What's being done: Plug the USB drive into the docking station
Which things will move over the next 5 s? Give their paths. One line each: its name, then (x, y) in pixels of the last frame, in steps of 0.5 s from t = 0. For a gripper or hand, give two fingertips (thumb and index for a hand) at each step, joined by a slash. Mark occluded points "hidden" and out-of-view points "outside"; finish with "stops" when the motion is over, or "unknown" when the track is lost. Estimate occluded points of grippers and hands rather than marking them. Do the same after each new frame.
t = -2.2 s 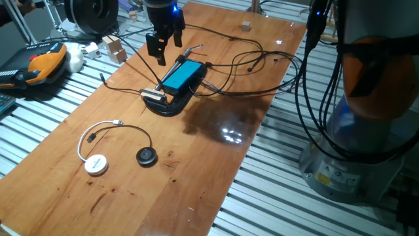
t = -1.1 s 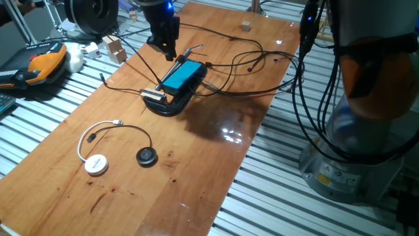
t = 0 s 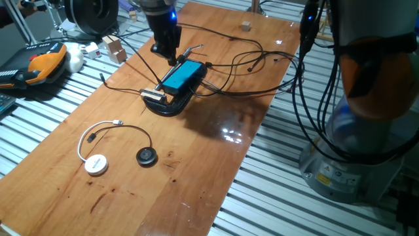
gripper: (173, 63)/(173, 63) (172, 67)/(172, 67) (171, 69)/(171, 69) (171, 71)/(171, 71) (168, 70)/(168, 70) (166, 71)/(166, 71) (166, 71)/(166, 71) (166, 71)/(166, 71) (165, 69)/(165, 69) (160, 66)/(160, 66) (159, 66)/(159, 66)

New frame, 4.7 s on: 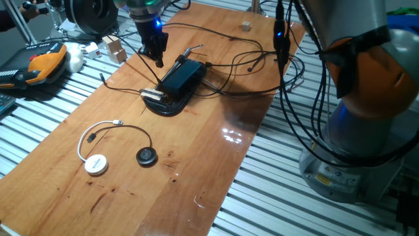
human hand: (38, 9)/(36, 4) (39, 10)/(37, 5) (39, 11)/(37, 6) (39, 14)/(37, 9) (39, 14)/(37, 9) (38, 14)/(37, 9) (37, 14)/(38, 8) (38, 14)/(39, 8) (42, 14)/(45, 8) stops
gripper: (159, 66)/(159, 66) (159, 66)/(159, 66) (158, 67)/(158, 67) (158, 69)/(158, 69) (158, 70)/(159, 69) (156, 71)/(161, 67) (155, 71)/(161, 67) (154, 73)/(162, 66) (153, 74)/(162, 66) stops

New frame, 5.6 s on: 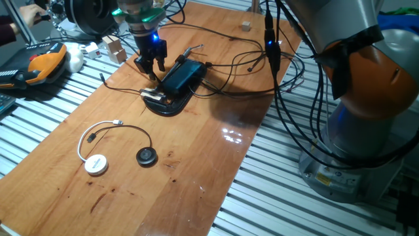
human hand: (41, 16)/(44, 10) (40, 15)/(43, 9) (37, 10)/(39, 4) (36, 7)/(38, 2) (37, 9)/(38, 3) stops
gripper: (152, 78)/(161, 71) (152, 79)/(161, 71) (153, 78)/(160, 72) (154, 78)/(159, 73) (154, 81)/(158, 76) (154, 81)/(159, 77) stops

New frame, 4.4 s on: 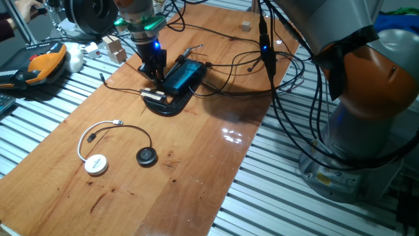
black USB plug with cable: (159, 81) (159, 81) (159, 81) (159, 81) (159, 80) (157, 76) (156, 72) (154, 70) (152, 71) (149, 72) (148, 73)
human hand: (38, 10)/(39, 5) (38, 10)/(39, 5) (38, 10)/(39, 5) (38, 10)/(39, 5) (38, 10)/(39, 4) (35, 7)/(37, 3) (33, 5)/(35, 1) (32, 3)/(33, 0) outside outside outside
gripper: (156, 84)/(160, 79) (156, 84)/(160, 79) (157, 83)/(159, 81) (157, 83)/(159, 81) (157, 81)/(159, 80) (156, 78)/(158, 76) (154, 72)/(156, 71) (151, 69)/(153, 67) (147, 67)/(148, 65) (145, 69)/(147, 68) (146, 73)/(148, 71)

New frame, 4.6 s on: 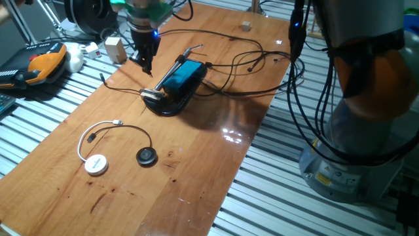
black USB plug with cable: (149, 72) (148, 73) (148, 74) (147, 76) (146, 77) (144, 78) (144, 79) (143, 79) stops
gripper: (145, 70)/(147, 68) (146, 73)/(148, 71) (146, 73)/(148, 71) (144, 74)/(146, 72) (143, 75)/(145, 73) (142, 76)/(144, 74) (141, 78)/(143, 76) (141, 78)/(142, 76) (140, 79)/(142, 77) (140, 80)/(141, 78) (140, 82)/(141, 80)

